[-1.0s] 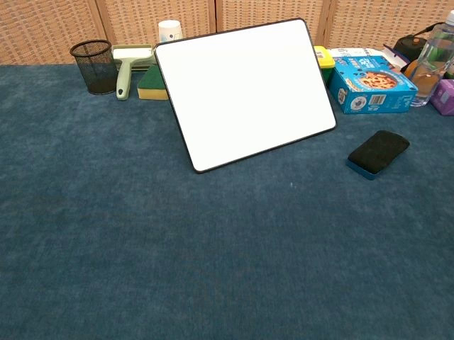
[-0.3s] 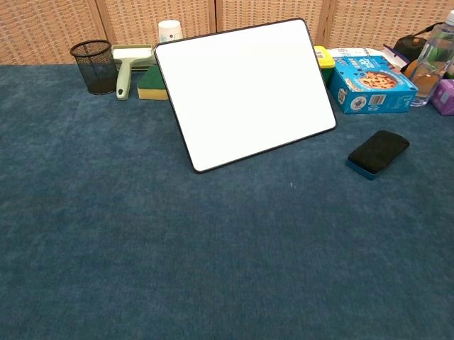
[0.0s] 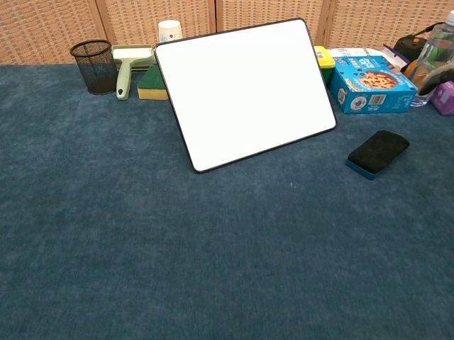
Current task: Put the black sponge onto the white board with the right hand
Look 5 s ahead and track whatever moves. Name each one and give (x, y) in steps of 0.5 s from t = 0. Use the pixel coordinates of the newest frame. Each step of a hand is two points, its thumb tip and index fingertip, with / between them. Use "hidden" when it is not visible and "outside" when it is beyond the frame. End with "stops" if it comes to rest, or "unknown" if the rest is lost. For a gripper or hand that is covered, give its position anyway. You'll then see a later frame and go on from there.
black sponge with blue base: (378, 154) (378, 154) (379, 154) (379, 152) (367, 107) (324, 72) (289, 63) (284, 73) (281, 81) (277, 84) (275, 84)
silver robot hand: (453, 138)/(420, 94) (402, 169)/(355, 125) (392, 176)/(351, 142) (385, 170)/(359, 143) (368, 126)/(354, 93) (321, 92)/(314, 56) (285, 82)/(279, 47) (282, 92)/(274, 59) (276, 99)/(271, 67) (270, 101)/(266, 66) (269, 103)/(252, 29)

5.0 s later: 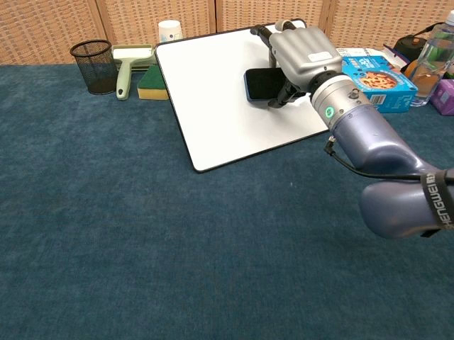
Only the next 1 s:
silver robot hand: (269, 104)/(251, 30) (275, 88)/(258, 6) (335, 80)/(332, 0)

